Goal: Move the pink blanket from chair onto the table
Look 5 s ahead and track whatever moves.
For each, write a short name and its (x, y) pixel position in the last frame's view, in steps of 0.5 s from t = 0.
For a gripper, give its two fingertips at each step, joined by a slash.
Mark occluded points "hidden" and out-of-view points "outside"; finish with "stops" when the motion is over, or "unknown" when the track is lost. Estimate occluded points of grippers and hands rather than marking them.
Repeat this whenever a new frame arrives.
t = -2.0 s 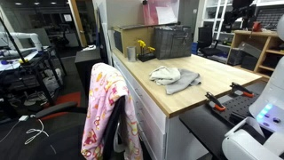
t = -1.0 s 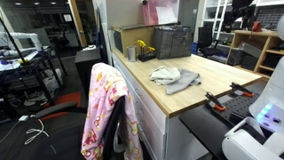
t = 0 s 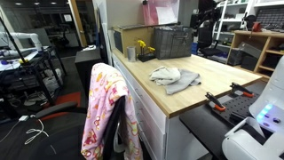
gripper: (209, 31)/(195, 36) (185, 34)/(172, 39) (165, 38)/(153, 41) (150, 44)/(137, 47) (148, 45)/(136, 47) (142, 47)/(129, 49) (124, 50)/(111, 52) (116, 61)/(103, 63) (115, 67)/(104, 70) (110, 67)/(104, 69) (114, 64)/(107, 67)

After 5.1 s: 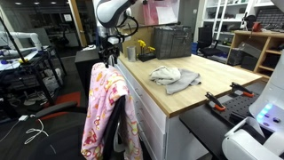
pink patterned blanket: (110, 111) (110, 111) (110, 111) (110, 110) (112, 107) (114, 102) (117, 96) (120, 93) (123, 94) (127, 97) (129, 96)
gripper: (115, 64)/(108, 67) (117, 70)/(109, 74) (114, 71)/(111, 73) (111, 70)/(110, 70) (108, 64)/(108, 64) (113, 51)/(113, 51) (128, 45)/(127, 46) (130, 43)/(129, 43) (140, 45)/(140, 45) (154, 47)/(153, 47) (164, 46)/(163, 46)

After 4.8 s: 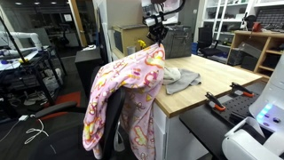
pink patterned blanket: (128, 97) (129, 95) (130, 95) (131, 98) (132, 101) stops
gripper: (160, 47)/(159, 47) (167, 45)/(166, 45) (167, 45)/(166, 45) (173, 44)/(172, 45) (195, 38)/(194, 38) (188, 40)/(182, 42) (177, 43)/(164, 45) (174, 55)/(162, 57) (173, 64)/(163, 66) (175, 73)/(164, 74) (170, 77)/(163, 77)

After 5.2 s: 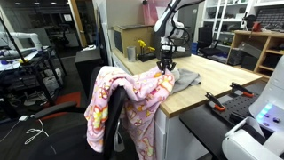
pink patterned blanket: (132, 103) (132, 101) (134, 95) (142, 88) (153, 84) (164, 80) (173, 77) (180, 77) (171, 84) stops
gripper: (168, 77)/(164, 76) (167, 72)/(166, 72) (178, 58)/(177, 58) (191, 51)/(190, 51) (202, 45)/(202, 45) (216, 42)/(215, 42) (230, 41)/(229, 41) (240, 42)/(239, 42) (230, 37)/(224, 39) (204, 32)/(193, 36) (191, 35)/(178, 37)

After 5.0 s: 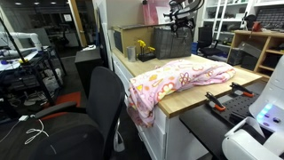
gripper: (191, 35)/(178, 37) (179, 48)/(170, 49) (172, 62)/(169, 62) (176, 73)/(176, 73) (178, 75)/(178, 75) (185, 70)/(185, 70) (191, 67)/(191, 67) (196, 63)/(196, 63) (193, 53)/(192, 54) (183, 37)/(183, 37) (181, 27)/(181, 27)

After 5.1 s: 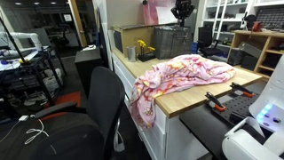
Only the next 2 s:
gripper: (181, 27)/(181, 27) (189, 22)/(187, 22) (204, 13)/(195, 16) (207, 11)/(195, 14) (207, 12)/(195, 15)

